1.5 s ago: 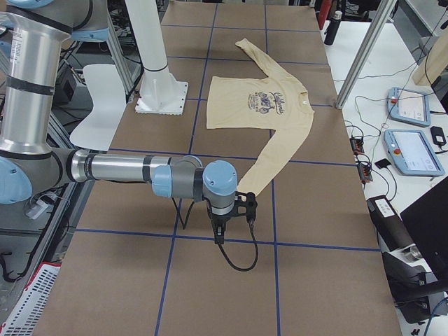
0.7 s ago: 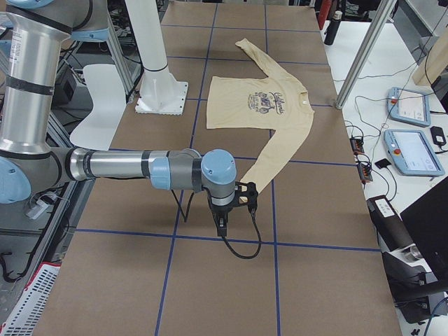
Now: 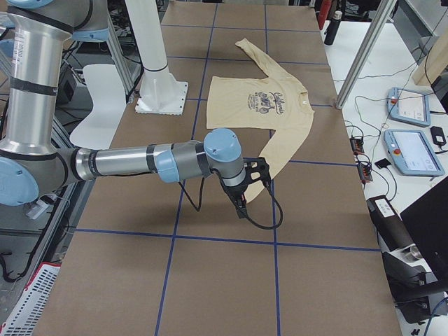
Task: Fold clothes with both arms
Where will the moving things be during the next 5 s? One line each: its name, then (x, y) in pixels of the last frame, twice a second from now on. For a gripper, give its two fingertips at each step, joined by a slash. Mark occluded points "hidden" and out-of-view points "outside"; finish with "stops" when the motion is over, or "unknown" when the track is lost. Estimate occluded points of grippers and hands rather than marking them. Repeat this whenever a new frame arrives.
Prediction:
robot's right gripper: (238, 190)/(243, 214) (246, 183)/(253, 206) (249, 169)/(255, 190) (250, 174)/(255, 193) (250, 186)/(254, 203) (249, 189)/(253, 203) (248, 192)/(251, 204) (247, 196)/(249, 203) (248, 199)/(248, 201) (255, 174)/(255, 174) (273, 121)/(273, 121)

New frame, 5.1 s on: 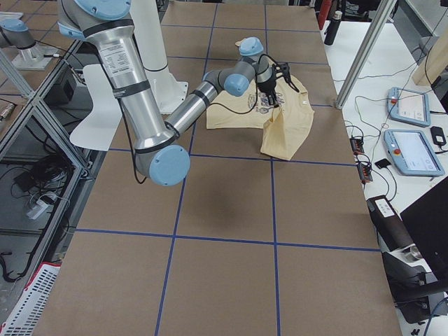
robot's left gripper: outside outside outside outside outside outside outside/(258, 5) (258, 12)/(251, 18) (252, 23)/(246, 29) (248, 31)/(243, 37) (244, 38)/(239, 43)
robot's right gripper: (276, 108)/(276, 108) (286, 75)/(286, 75) (287, 60)/(287, 60) (283, 50)/(283, 51) (284, 35)/(281, 41) (284, 36)/(281, 44) (281, 56)/(280, 67) (268, 96)/(272, 108) (256, 147)/(264, 164) (245, 167)/(253, 187) (245, 168)/(253, 187)

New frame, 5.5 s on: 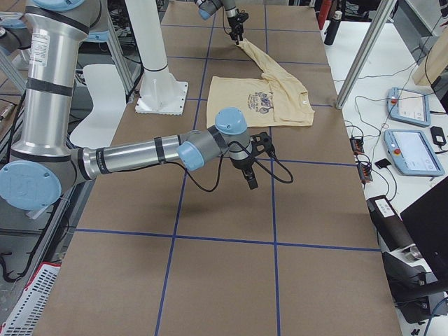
robot's left gripper: (242, 42)/(237, 46) (240, 43)/(237, 46) (239, 44)/(239, 44) (239, 44)/(239, 44) (247, 46)/(247, 46) (261, 52)/(261, 52) (276, 80)/(276, 80) (273, 100)/(273, 102) (271, 95)/(272, 104) (259, 78)/(257, 86) (244, 54)/(239, 60)
robot's right gripper: (245, 167)/(253, 187) (245, 167)/(253, 186) (246, 166)/(254, 185) (246, 167)/(254, 186) (246, 167)/(254, 186) (246, 167)/(254, 187) (246, 168)/(254, 187) (246, 167)/(254, 187) (247, 165)/(255, 185) (250, 149)/(255, 168) (242, 129)/(243, 146)

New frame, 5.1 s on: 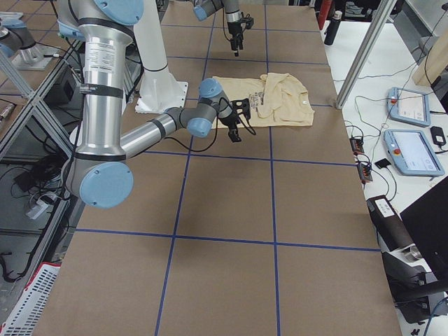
robot's left gripper: (242, 51)/(237, 58) (230, 56)/(229, 62) (218, 66)/(218, 72) (216, 73)/(216, 77) (215, 75)/(214, 78) stops
robot's right gripper: (239, 125)/(240, 141) (233, 114)/(232, 128) (223, 111)/(221, 125) (221, 111)/(219, 125) (221, 111)/(219, 125) (220, 111)/(219, 125) (220, 111)/(219, 125) (220, 111)/(219, 125) (219, 112)/(218, 125) (219, 114)/(217, 127) (215, 119)/(213, 131)

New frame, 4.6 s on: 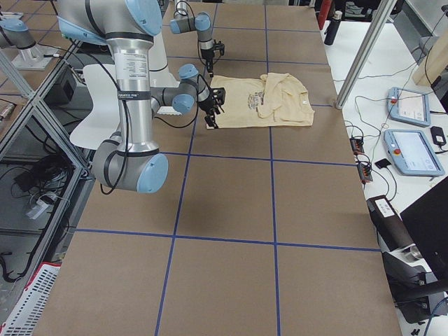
yellow long-sleeve shirt: (260, 102) (260, 102) (259, 101) (259, 101) (259, 101) (259, 100) (253, 98) (236, 94) (235, 95) (241, 97) (245, 99)
robot's left gripper: (212, 78)/(212, 78) (212, 77)/(212, 77) (211, 76)/(211, 76) (211, 75)/(211, 76) (211, 75)/(211, 76) (211, 75)/(211, 76) (208, 68)/(208, 68) (190, 44)/(190, 44) (195, 53)/(195, 53) (225, 57)/(225, 57) (242, 49)/(242, 49)
robot's right gripper: (219, 115)/(217, 128) (214, 121)/(213, 131) (210, 123)/(209, 129) (209, 125)/(208, 130) (209, 125)/(208, 129) (210, 124)/(210, 124) (209, 112)/(209, 112) (187, 93)/(187, 94) (198, 95)/(198, 95) (231, 98)/(231, 98) (246, 93)/(246, 93)

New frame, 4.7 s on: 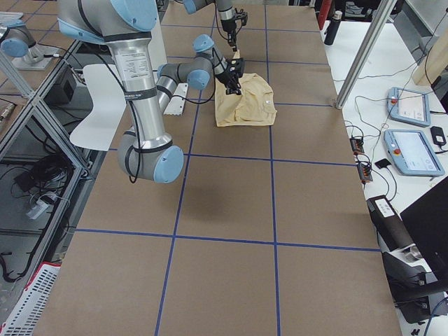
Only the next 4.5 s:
robot's left gripper: (235, 52)/(235, 52) (247, 55)/(247, 55) (260, 67)/(260, 67) (265, 65)/(264, 66) (264, 56)/(260, 64) (252, 61)/(249, 68) (236, 72)/(233, 78) (232, 75)/(230, 80) (230, 77)/(228, 80) (227, 79)/(227, 79)
robot's right gripper: (239, 94)/(239, 95) (252, 99)/(252, 99) (264, 111)/(264, 111) (271, 111)/(271, 113) (270, 105)/(269, 117) stops

